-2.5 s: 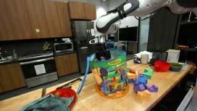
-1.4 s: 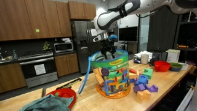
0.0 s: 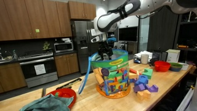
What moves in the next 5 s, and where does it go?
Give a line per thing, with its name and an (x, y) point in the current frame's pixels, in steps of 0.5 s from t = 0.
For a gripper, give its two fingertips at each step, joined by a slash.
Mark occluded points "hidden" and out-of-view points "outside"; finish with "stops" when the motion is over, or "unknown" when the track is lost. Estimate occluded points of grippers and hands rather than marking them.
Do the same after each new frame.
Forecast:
gripper: (103, 60)/(110, 61) (105, 61)/(112, 61) (107, 54)/(115, 53) (105, 58)/(113, 58) (105, 62)/(113, 62) (102, 66)/(110, 68) (102, 68)/(110, 69) (103, 66)/(110, 68) (105, 66)/(112, 68) (106, 67)/(111, 68) (105, 62)/(109, 63)

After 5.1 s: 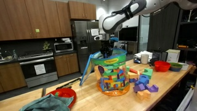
gripper: (105, 59)/(108, 60) (106, 48)/(106, 48) (107, 47)/(107, 47) (107, 48)/(109, 48) (107, 48)/(113, 49) (109, 50)/(116, 50) (106, 55)/(110, 57) (106, 58)/(108, 62) (110, 57)/(112, 61) (110, 60)/(112, 65) (107, 60)/(107, 66)

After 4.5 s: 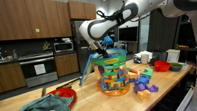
gripper: (110, 60)/(112, 65) (107, 60)/(108, 66) (110, 63)/(110, 68) (116, 66)/(117, 72) (118, 59)/(120, 66) (115, 61)/(116, 67) (113, 63)/(113, 70) (113, 63)/(113, 70) (112, 63)/(112, 71) (112, 63)/(112, 71) (112, 65)/(111, 73)

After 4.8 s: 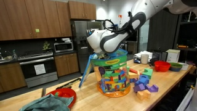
clear toy block bag: (111, 73) (110, 74) (109, 75) (109, 75) (109, 75) (109, 74) (108, 72) (108, 71) stops
green foam cylinder: (112, 68) (110, 69) (109, 69) (109, 69) (109, 68) (107, 63) (105, 59) (108, 55) (107, 49) (107, 45) (110, 42)
gripper: (112, 64)/(112, 72) (111, 68)/(111, 75) (111, 70)/(111, 74) (111, 70)/(111, 73) (111, 69)/(112, 72) (111, 62)/(111, 65) (111, 57)/(111, 59) (111, 53)/(112, 55) (111, 49)/(112, 50) (109, 44)/(111, 46) (112, 40)/(113, 42)

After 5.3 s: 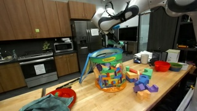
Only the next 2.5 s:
green foam cylinder: (115, 43) (123, 55) (126, 63) (127, 67) (128, 73) (128, 76)
gripper: (119, 42)/(120, 43) (126, 56)/(126, 58) (128, 63)/(126, 65) (129, 67)/(126, 70) (129, 67)/(125, 71) (127, 65)/(123, 72)

